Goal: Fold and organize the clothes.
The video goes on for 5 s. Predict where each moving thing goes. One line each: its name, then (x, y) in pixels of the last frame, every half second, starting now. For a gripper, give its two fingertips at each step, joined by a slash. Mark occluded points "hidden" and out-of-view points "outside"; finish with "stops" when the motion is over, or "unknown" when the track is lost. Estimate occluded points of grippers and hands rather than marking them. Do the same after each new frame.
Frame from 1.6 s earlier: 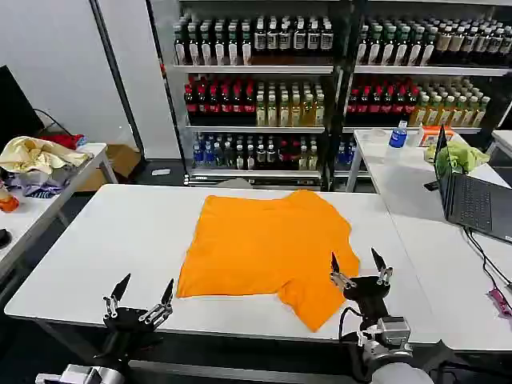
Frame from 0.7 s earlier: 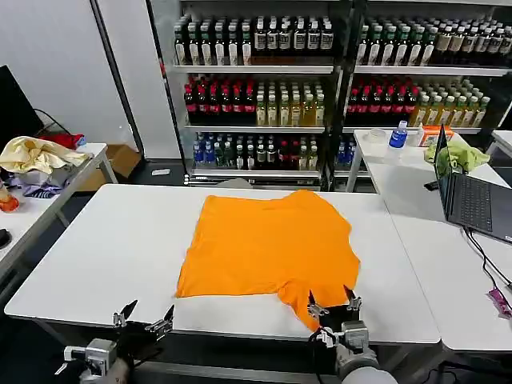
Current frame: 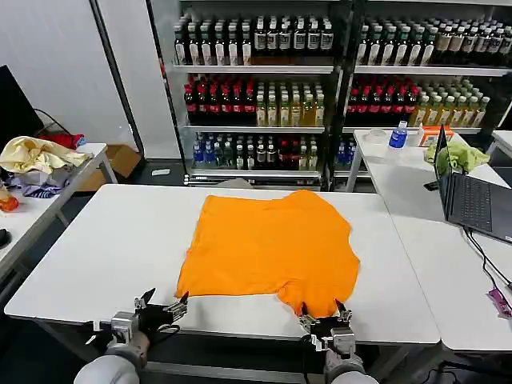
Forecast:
robot's left gripper: (161, 290)/(188, 293) (184, 296)/(185, 296) (188, 297)/(188, 297) (190, 299)/(190, 299) (187, 299)/(187, 299) (183, 298)/(184, 298) (186, 288)/(186, 288) (193, 274)/(194, 274) (186, 267)/(208, 272) (182, 267)/(207, 272) (180, 278)/(205, 282)
robot's right gripper: (302, 306)/(330, 302) (315, 309)/(318, 309) (316, 312)/(316, 312) (318, 311)/(318, 311) (331, 303)/(331, 303) (339, 290)/(339, 290) (328, 267)/(328, 267) (320, 249)/(320, 249) (304, 255)/(328, 245) (313, 259)/(338, 251) (334, 269)/(361, 265)

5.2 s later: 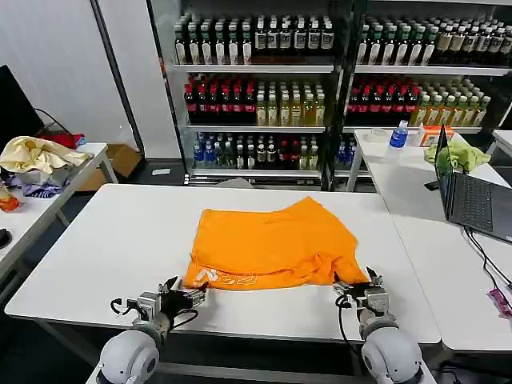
orange T-shirt: (275, 248) (276, 249) (276, 250) (275, 263) (275, 276) stops
robot's left gripper: (193, 281)/(197, 282) (195, 286)/(195, 286) (194, 288)/(195, 288) (188, 300)/(188, 300) (161, 307)/(189, 311) (153, 290)/(182, 294) (170, 256)/(195, 259) (181, 234)/(204, 237) (185, 229)/(207, 232) (203, 233)/(205, 233) (207, 239)/(207, 239)
robot's right gripper: (346, 274)/(356, 273) (350, 282)/(350, 282) (352, 287)/(352, 287) (354, 308)/(354, 308) (347, 310)/(379, 308) (343, 268)/(373, 265) (321, 230)/(346, 228) (318, 219)/(342, 218) (314, 224)/(337, 223) (325, 228)/(326, 227) (323, 230)/(323, 230)

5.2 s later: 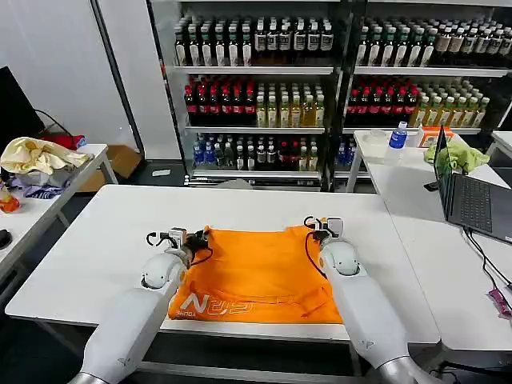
orange T-shirt: (271, 277) (270, 277) (270, 275) (269, 282) (269, 291) (268, 291) (268, 291) (268, 291) (267, 291) (232, 289) (189, 283)
robot's left gripper: (206, 240)/(207, 240) (204, 239)/(205, 239) (199, 234)/(199, 234) (193, 247)/(193, 247) (186, 267)/(205, 271) (184, 274)/(207, 279) (180, 280)/(206, 283) (195, 287)/(195, 287) (192, 287)/(192, 287) (159, 276)/(159, 276) (104, 252)/(105, 252)
robot's right gripper: (322, 230)/(322, 230) (321, 217)/(321, 217) (329, 213)/(329, 213) (340, 235)/(340, 235) (344, 259)/(344, 259) (333, 268)/(361, 267) (354, 280)/(385, 278) (364, 286)/(397, 285) (369, 286)/(403, 286) (369, 285)/(402, 285) (365, 284)/(398, 285)

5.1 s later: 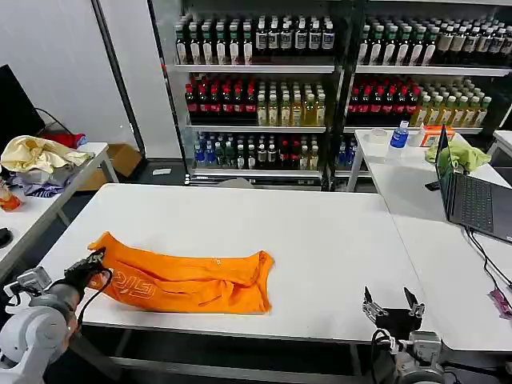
orange T-shirt: (180, 282) (200, 283) (214, 283) (221, 285) (222, 286) (222, 286) (222, 286) (222, 286) (222, 286) (222, 285) (132, 258)
robot's left gripper: (105, 250)/(106, 250) (152, 248)/(152, 248) (199, 257)/(200, 257) (222, 270)/(244, 261) (228, 265)/(249, 256) (172, 271)/(193, 260) (163, 280)/(184, 269) (175, 283)/(193, 274) (186, 280)/(186, 279) (191, 277)/(191, 276) (137, 252)/(138, 252)
robot's right gripper: (364, 285)/(397, 285) (358, 288)/(390, 288) (357, 287)/(388, 288) (356, 286)/(387, 287) (353, 285)/(383, 286) (349, 284)/(380, 285) (356, 284)/(387, 285) (358, 285)/(390, 286) (362, 286)/(394, 287) (365, 286)/(397, 288) (366, 281)/(399, 283)

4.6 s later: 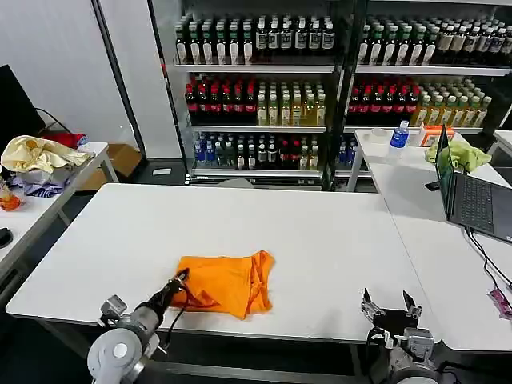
orange T-shirt: (222, 285) (109, 252) (65, 246) (118, 268) (165, 270) (211, 265) (229, 266) (240, 270) stops
robot's left gripper: (189, 273)/(190, 273) (109, 241)/(109, 240) (76, 218)/(76, 218) (146, 257)/(146, 257) (203, 268)/(203, 268) (239, 257)/(259, 263) (263, 249)/(288, 256) (199, 250)/(224, 250) (159, 264)/(186, 261) (156, 271)/(183, 268) (153, 274)/(180, 271)
robot's right gripper: (365, 286)/(397, 288) (368, 281)/(400, 283) (371, 283)/(404, 285) (377, 285)/(410, 287) (379, 285)/(413, 287) (376, 281)/(410, 283) (367, 276)/(399, 278) (324, 263)/(352, 265) (279, 254)/(304, 258) (282, 247)/(282, 247) (278, 244)/(278, 244)

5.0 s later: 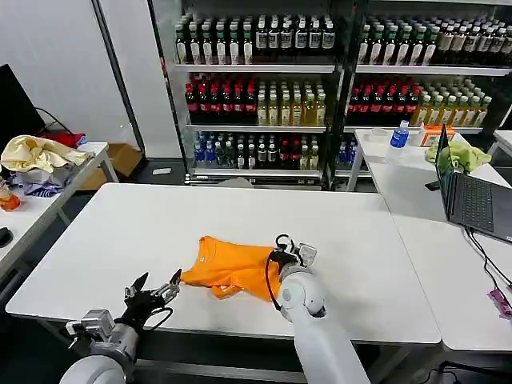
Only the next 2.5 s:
orange T-shirt: (238, 269) (250, 262) (262, 256) (271, 250) stops
robot's left gripper: (153, 274)/(180, 271) (156, 275)/(183, 272) (160, 278)/(187, 276) (161, 280)/(189, 278) (163, 281)/(192, 280) (166, 279)/(196, 279)
robot's right gripper: (278, 244)/(278, 244) (285, 237)/(285, 237) (296, 219)/(301, 220) (302, 211)/(326, 208) (336, 241)/(366, 238) (358, 262)/(393, 259)

